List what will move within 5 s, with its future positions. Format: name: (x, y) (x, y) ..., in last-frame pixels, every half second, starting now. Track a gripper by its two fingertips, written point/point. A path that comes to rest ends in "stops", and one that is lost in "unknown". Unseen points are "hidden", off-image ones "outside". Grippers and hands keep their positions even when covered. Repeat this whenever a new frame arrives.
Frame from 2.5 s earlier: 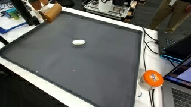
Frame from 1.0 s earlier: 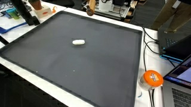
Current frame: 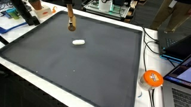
wooden hand roller: (71, 20) (74, 26) (78, 31) (82, 34) (80, 36) (77, 38) (76, 39) (83, 38) (88, 38) (88, 36) (87, 39)
gripper: outside (73, 6)/(74, 10) (76, 10)/(77, 14) (80, 14)/(81, 18) (80, 19)/(81, 24) (77, 20)/(77, 24) (72, 21)/(73, 26) (80, 19)/(82, 24) (83, 21)/(85, 26) (80, 17)/(81, 21) (79, 21)/(80, 26)

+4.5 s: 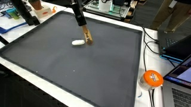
wooden hand roller: (87, 36) (87, 39) (83, 40) (81, 40) (80, 41) (77, 41) (64, 42) (63, 40) (65, 35) (66, 28) (67, 23)
gripper: (80, 17)/(81, 21) (79, 22)/(80, 26) (75, 22)/(75, 27) (75, 24)/(75, 28) (72, 24)/(72, 29) (69, 24)/(69, 29) (58, 26)/(56, 31) (55, 25)/(54, 30) (55, 1)/(56, 5) (59, 5)/(61, 8) outside/(59, 2)

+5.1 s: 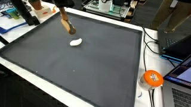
wooden hand roller: (67, 23) (73, 18) (83, 15) (77, 24) (59, 35) (62, 34) (64, 33) (65, 33) (65, 34) (68, 36) (71, 37)
gripper: outside/(59, 2) outside outside outside/(72, 3) (40, 5)/(50, 9) (44, 7)/(53, 11) (48, 10)/(57, 14) (48, 10)/(57, 14) (49, 10)/(58, 14) (53, 15)/(62, 19) (56, 19)/(65, 22)

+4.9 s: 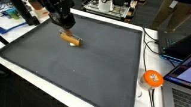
wooden hand roller: (70, 37) (72, 39) (73, 42) (73, 44) (74, 43) (76, 42) (72, 40) (67, 37) (64, 35) (62, 33) (57, 32)
gripper: (56, 18)/(65, 22) (59, 21)/(67, 24) (61, 27)/(70, 30) (61, 29)/(70, 33) (63, 30)/(71, 33) (65, 30)/(74, 33) (65, 29)/(74, 32) (52, 20)/(61, 23) (46, 14)/(55, 16) (42, 10)/(51, 13) (38, 10)/(47, 13)

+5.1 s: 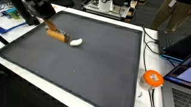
wooden hand roller: (56, 32) (48, 20) (51, 17) (36, 19) (35, 18) (50, 15) (54, 16) (47, 18) (54, 20) (60, 26) (63, 25)
gripper: (36, 9)/(44, 12) outside outside outside outside outside outside outside outside/(36, 4) (48, 7)/(44, 12) (51, 9)/(48, 12)

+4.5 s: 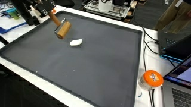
wooden hand roller: (61, 27) (63, 25) (65, 22) (65, 23) (62, 27) (63, 27) (62, 29) (64, 28) (67, 25) (71, 25) (70, 28)
gripper: (49, 8)/(44, 12) (52, 8)/(48, 12) outside/(61, 0) (57, 3)/(57, 4) (55, 5)/(58, 7) (57, 4)/(59, 6) (56, 7)/(59, 9) (61, 8)/(64, 9) (66, 3)/(70, 4) (70, 3)/(76, 4) (70, 7)/(76, 9)

